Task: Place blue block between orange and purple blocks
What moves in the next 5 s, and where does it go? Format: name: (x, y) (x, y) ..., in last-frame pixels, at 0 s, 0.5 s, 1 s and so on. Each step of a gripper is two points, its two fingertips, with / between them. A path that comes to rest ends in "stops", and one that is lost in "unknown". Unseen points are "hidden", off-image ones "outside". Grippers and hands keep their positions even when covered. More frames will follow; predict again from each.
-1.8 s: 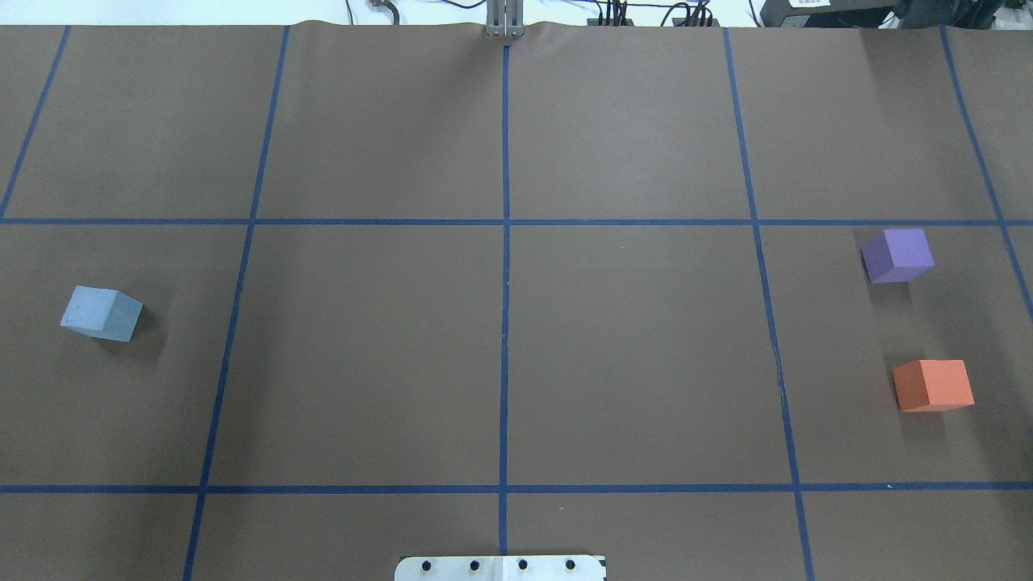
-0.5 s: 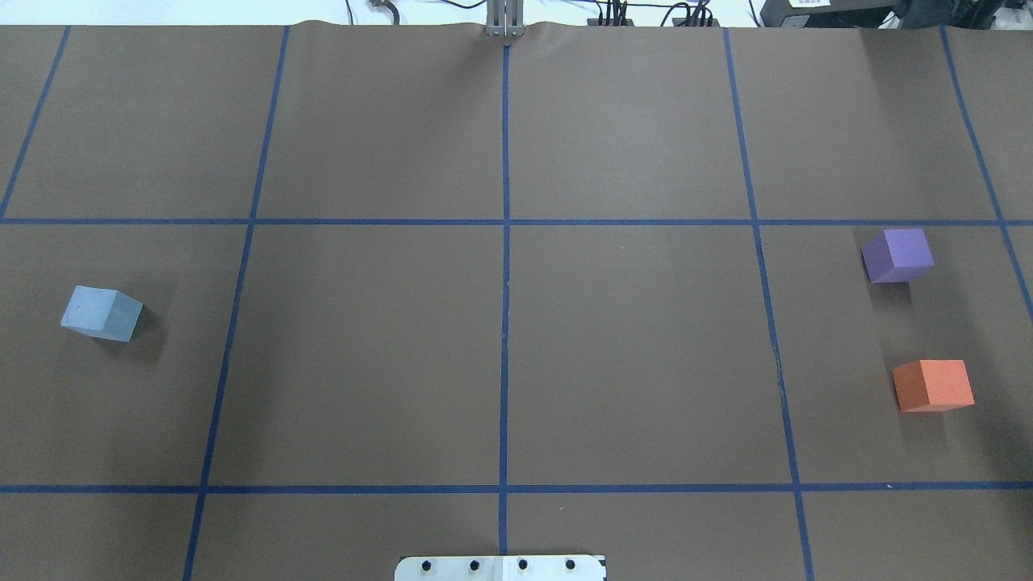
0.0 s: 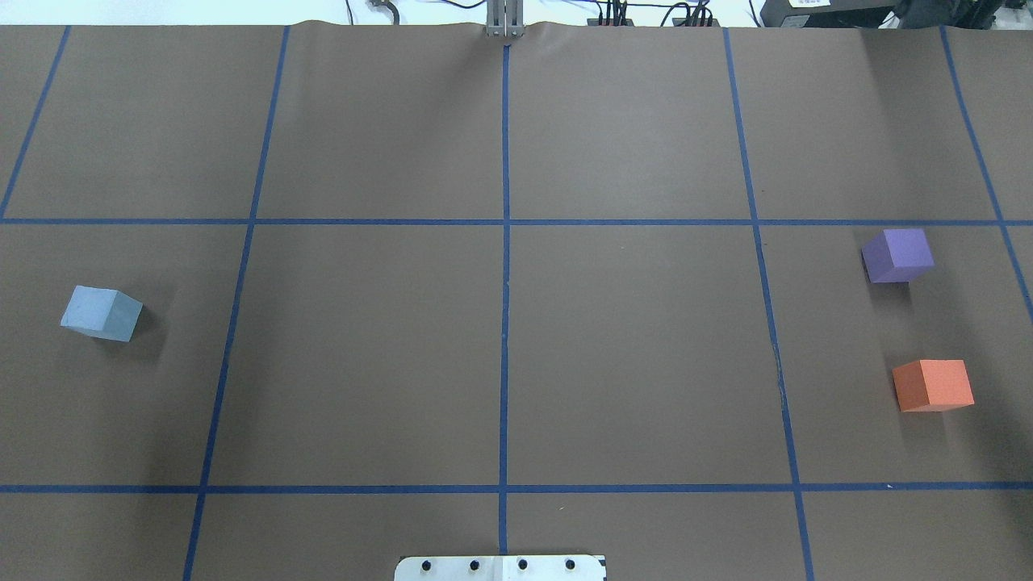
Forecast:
light blue block: (102, 313) (102, 313) (102, 313) (102, 313) (102, 313) (113, 312) (148, 303) (240, 275) (334, 250) (450, 268) (492, 276)
robot's left gripper: outside outside outside/(51, 266) (52, 290)/(111, 299) (61, 303)/(121, 313) (81, 314)/(132, 325) (117, 303)/(152, 311) (225, 249)/(261, 256) (397, 261)/(434, 263) (470, 276)/(507, 276) (470, 279)/(519, 280)

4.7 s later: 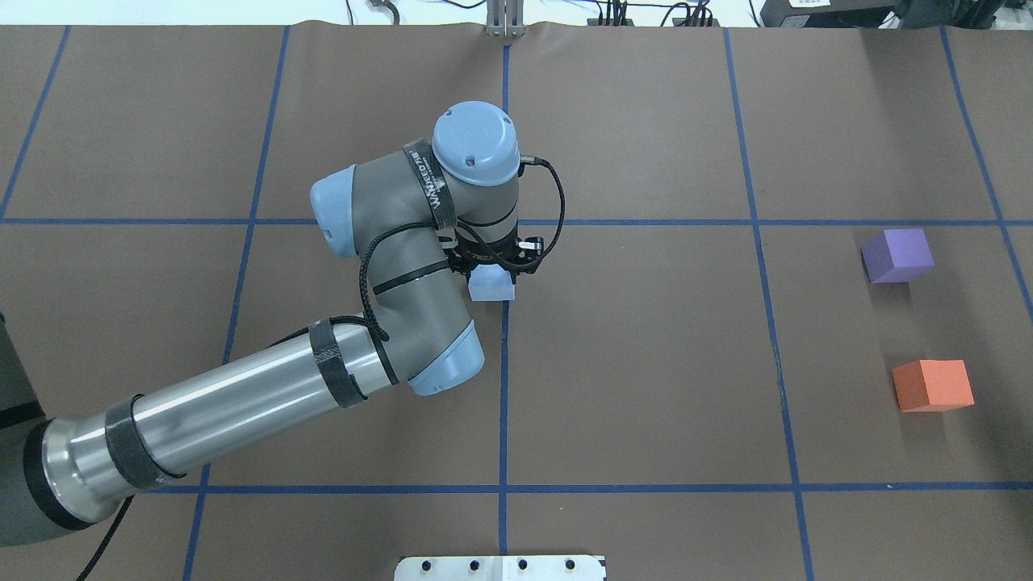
light blue block: (492, 274) (492, 276) (492, 278) (492, 279) (492, 279) (492, 279) (492, 279) (492, 279) (492, 279) (495, 271) (583, 228)
robot's left gripper: (473, 278)/(512, 279) (464, 270)/(524, 273) (401, 210)/(467, 221) (272, 155)/(339, 175) (138, 173)/(203, 196) outside outside outside outside outside outside
robot's right gripper: outside outside outside (857, 147)/(918, 143) (660, 190)/(726, 189) (527, 221)/(593, 222) (470, 241)/(532, 240) (462, 271)/(522, 268) (468, 283)/(522, 280) (479, 274)/(516, 272) (558, 230)/(596, 229)

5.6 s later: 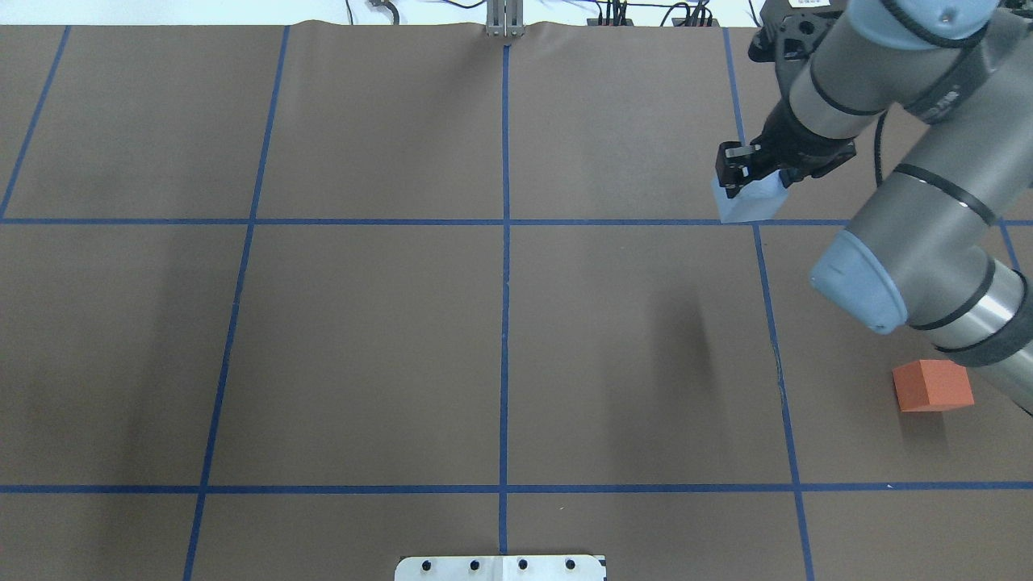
light blue block: (751, 192) (832, 212) (941, 265) (938, 292) (922, 308) (916, 314) stops
robot's right gripper: (733, 192)/(775, 188) (877, 228)/(918, 220) (930, 278)/(970, 274) (909, 304)/(947, 300) (900, 316)/(939, 313) (886, 314)/(948, 308) (908, 287)/(971, 282) outside outside outside outside

